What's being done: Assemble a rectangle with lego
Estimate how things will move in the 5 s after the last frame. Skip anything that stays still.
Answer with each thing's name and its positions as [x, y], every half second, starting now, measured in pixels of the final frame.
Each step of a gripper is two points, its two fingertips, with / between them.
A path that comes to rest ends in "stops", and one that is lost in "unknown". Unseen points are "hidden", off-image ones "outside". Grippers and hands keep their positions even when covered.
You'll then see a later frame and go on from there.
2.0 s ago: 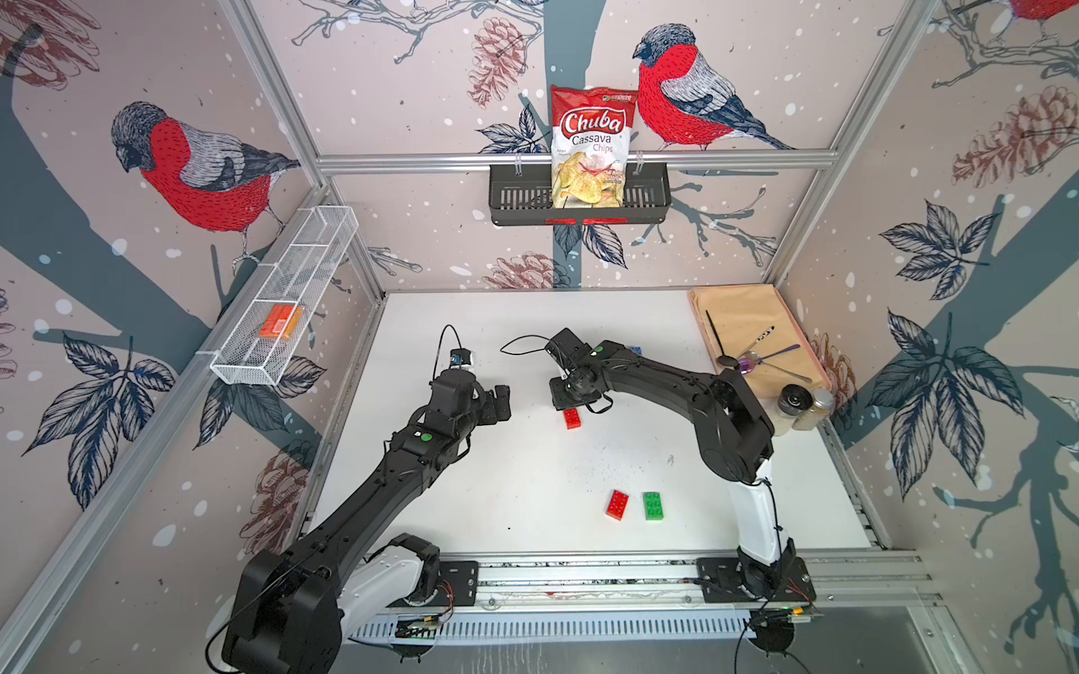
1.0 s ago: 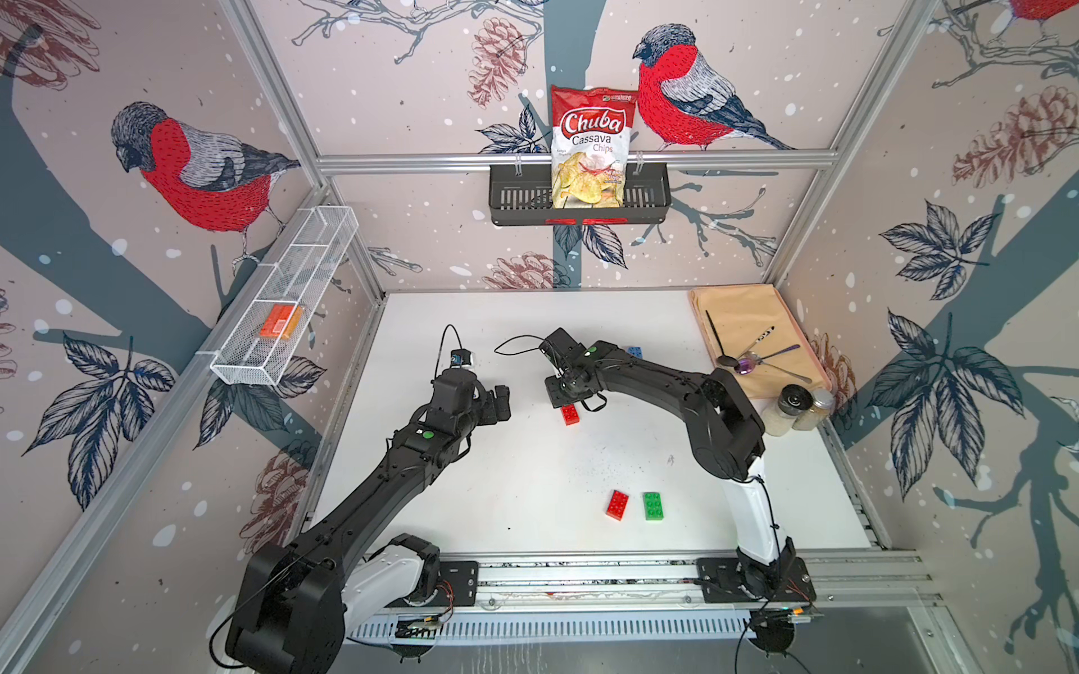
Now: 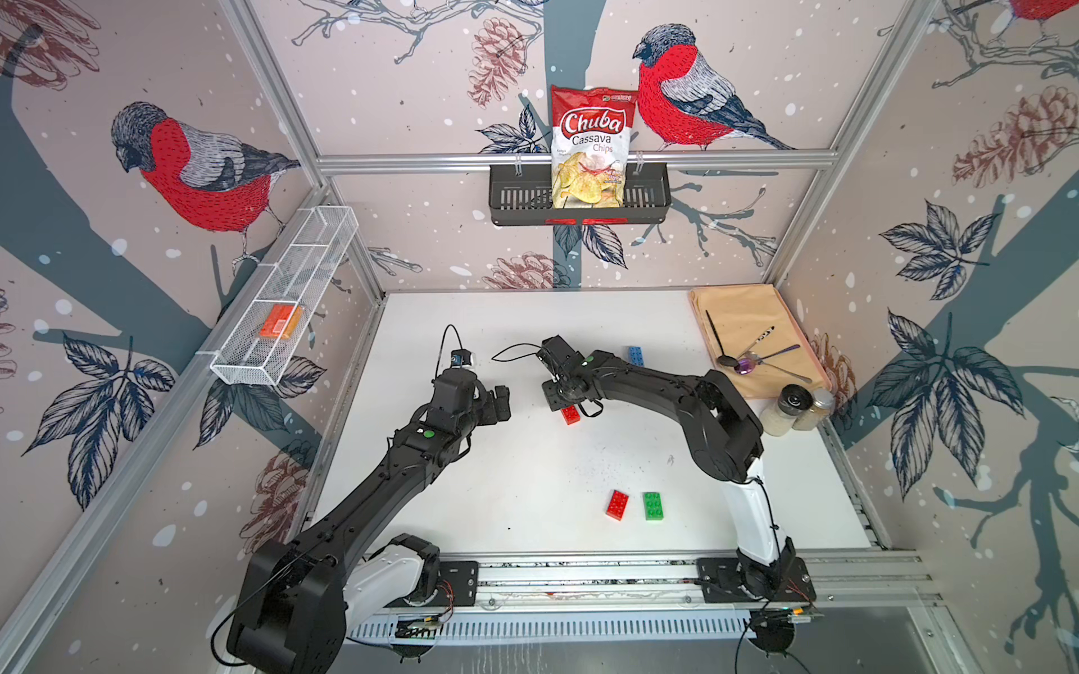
robot's left gripper: [467, 395]/[507, 391] [467, 395]/[506, 391] [466, 394]/[506, 390] [480, 391]/[517, 392] [550, 421]/[576, 453] [541, 430]/[566, 468] [540, 436]/[565, 474] [544, 440]/[568, 479] [544, 440]/[568, 479] [541, 438]/[567, 475] [531, 423]/[562, 457]
robot's right gripper: [552, 402]/[569, 396] [551, 402]/[569, 396] [555, 406]/[579, 397] [568, 391]/[594, 380] [597, 477]/[618, 460] [592, 500]/[614, 482] [596, 504]/[620, 484] [600, 509]/[625, 489] [603, 518]/[625, 499] [606, 508]/[621, 496] [609, 445]/[628, 443]

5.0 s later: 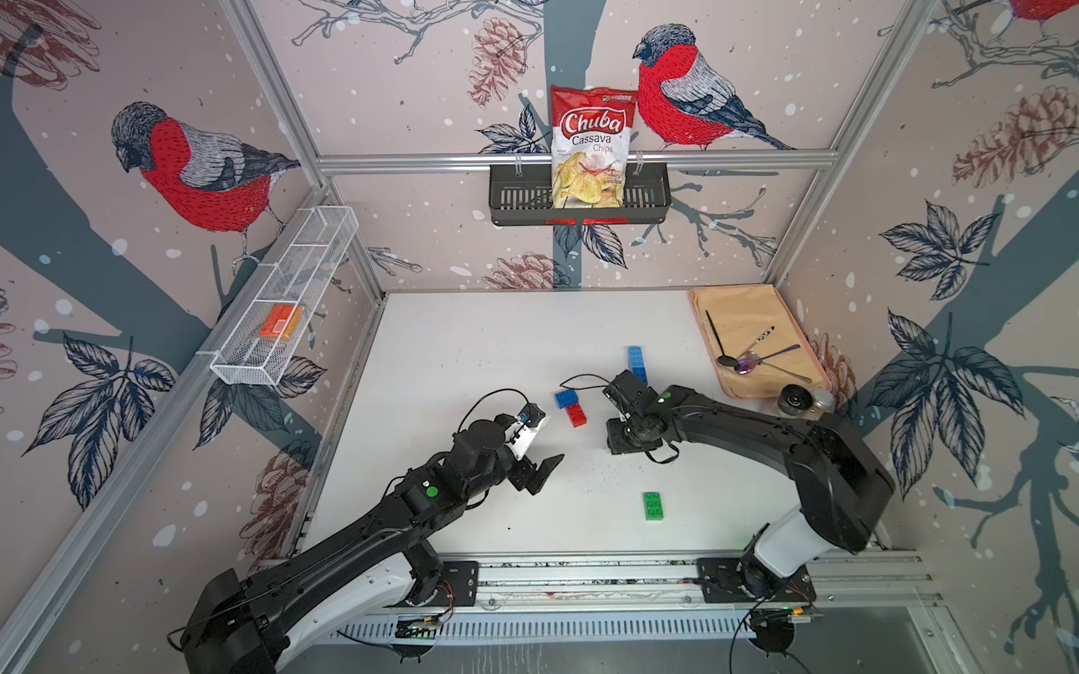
robot's left gripper: [531, 423]/[562, 457] [535, 422]/[565, 456] [535, 423]/[566, 457] [527, 413]/[560, 442] [493, 400]/[531, 409] stops
robot's right gripper: [609, 445]/[628, 443] [596, 435]/[623, 431] [596, 442]/[618, 436] [595, 428]/[614, 423] [566, 412]/[585, 405] [563, 412]/[581, 405] [562, 411]/[580, 403] [562, 414]/[579, 406] [561, 415]/[578, 406] [562, 416]/[579, 407] [559, 414]/[585, 401]

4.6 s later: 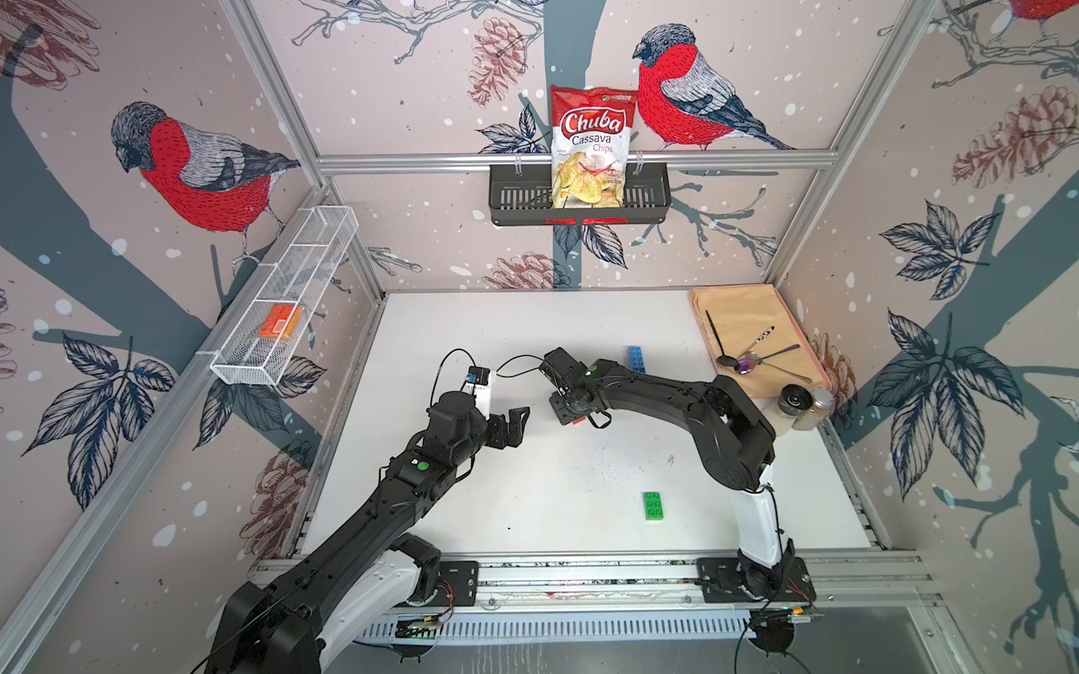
green lego brick: [652, 505] [652, 505] [652, 505] [652, 505] [652, 505] hidden hidden hidden [612, 440] stops
robot's left gripper: [490, 403]/[528, 410] [488, 403]/[526, 410] [544, 409]/[576, 438] [628, 458]/[633, 504] [653, 486]/[650, 526] [655, 493]/[656, 517] [600, 435]/[618, 443] [598, 438]/[627, 442] [575, 387]/[607, 407] [499, 395]/[533, 403] [498, 396]/[532, 402]
robot's right gripper: [562, 416]/[579, 407] [557, 410]/[583, 396] [616, 370]/[646, 368] [692, 381]/[717, 393] [700, 384]/[723, 396] [700, 383]/[723, 395] [703, 383]/[726, 395] [701, 382]/[728, 394] [656, 389]/[684, 395] [600, 424]/[629, 425] [600, 436]/[628, 436]

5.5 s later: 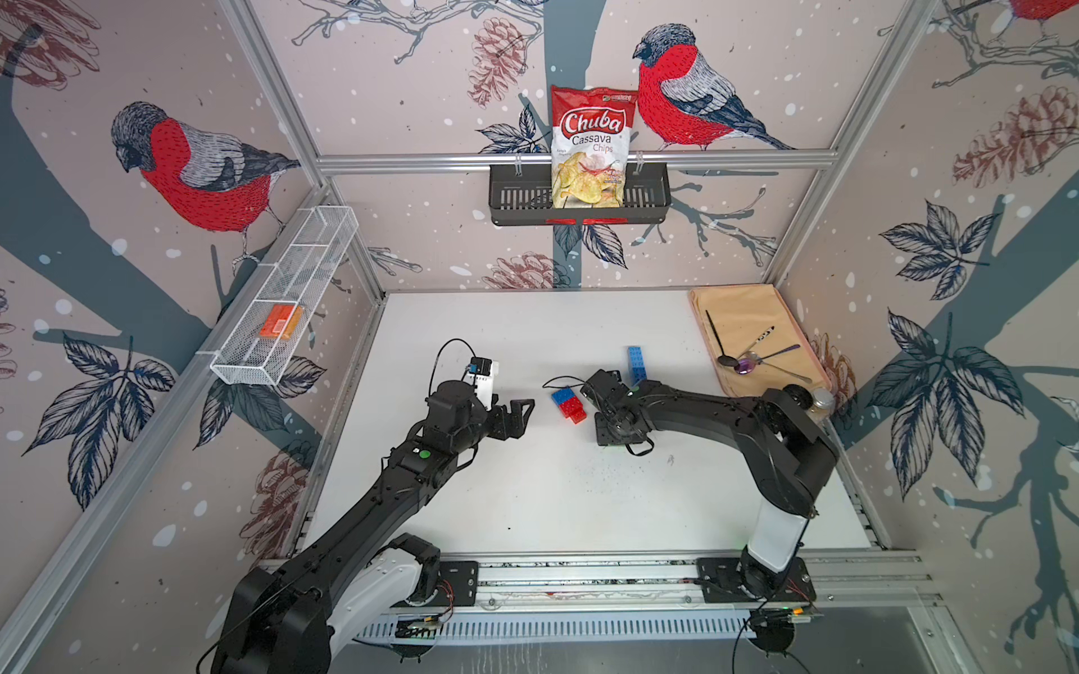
robot's right gripper: [603, 435]/[624, 434] [578, 422]/[595, 414] [575, 425]/[590, 414] [571, 421]/[587, 410] [567, 417]/[582, 406] [567, 421]/[582, 409] [567, 421]/[581, 409] [569, 418]/[583, 406] [582, 427]/[598, 416] [589, 441]/[604, 430] [588, 439]/[610, 424]

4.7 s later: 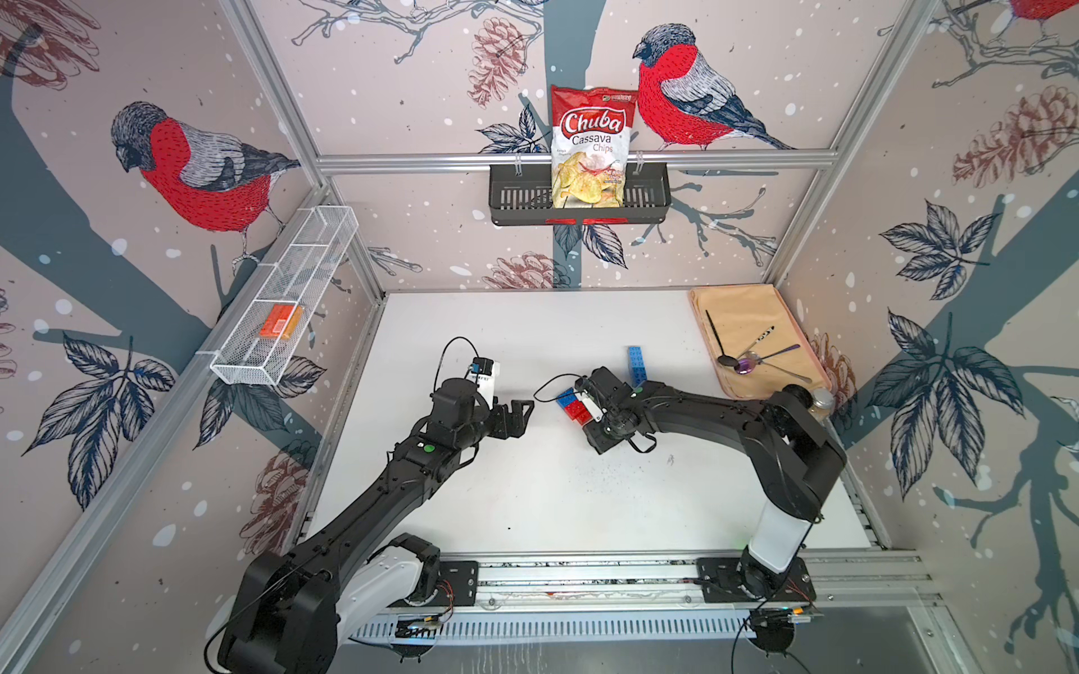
robot's right gripper: [589, 443]/[607, 431] [591, 441]/[614, 427] [590, 445]/[611, 432] [590, 433]/[607, 423] [579, 425]/[593, 413] [579, 419]/[592, 407] [576, 415]/[590, 403] [577, 415]/[591, 403] [576, 414]/[591, 402] [574, 413]/[588, 401] [567, 409]/[582, 398]

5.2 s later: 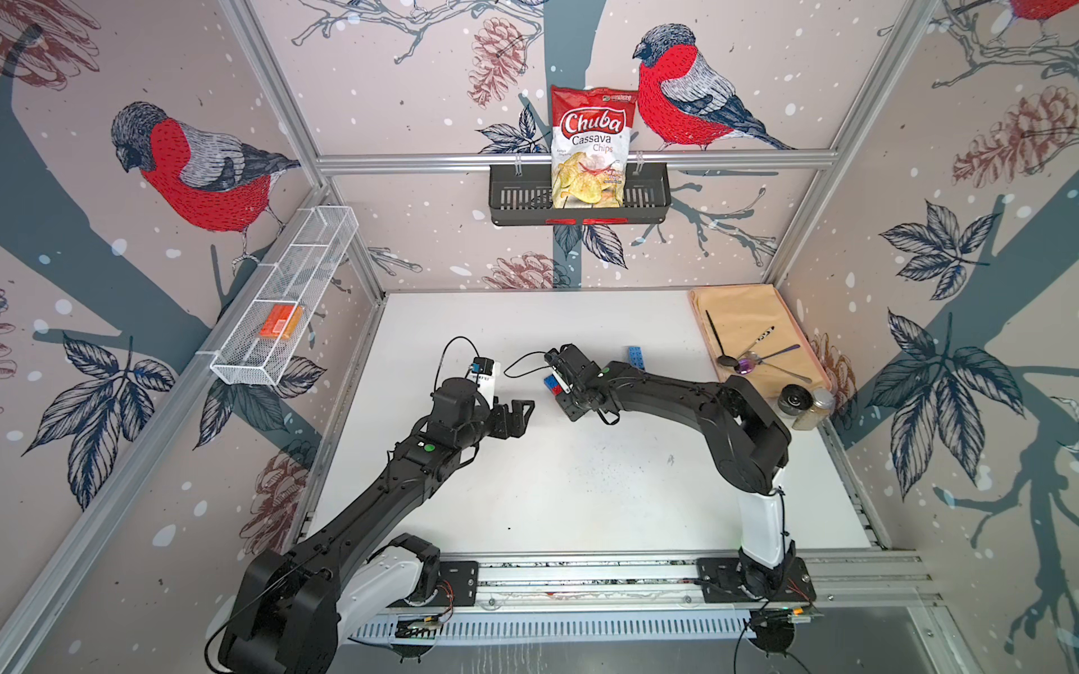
red lego brick: [563, 398] [563, 396] hidden hidden hidden hidden hidden hidden hidden hidden [556, 371]
small blue lego brick: [553, 382] [551, 381] [551, 380] [550, 379] [550, 377] [548, 376] [548, 376] [547, 373] [545, 369] [542, 364] [539, 359]
red lego brick: [560, 393] [560, 391] [559, 389] [559, 388] [558, 386] [556, 384] [556, 384] [556, 381] [555, 377] [553, 372] [551, 367]
robot's left gripper: [499, 399]/[533, 404] [498, 398]/[532, 404] [498, 397]/[532, 402] [497, 397]/[532, 402] [498, 398]/[532, 403] [498, 398]/[532, 403] [497, 398]/[532, 404] [498, 399]/[532, 404] [498, 401]/[532, 406] [497, 402]/[531, 406] [494, 381]/[532, 381]
robot's right gripper: [566, 407]/[581, 396] [574, 417]/[589, 405] [569, 402]/[584, 391] [564, 399]/[578, 388] [563, 398]/[577, 386] [560, 400]/[573, 388] [561, 400]/[574, 387] [561, 394]/[574, 382] [561, 389]/[574, 377] [572, 413]/[585, 400] [601, 421]/[617, 412]

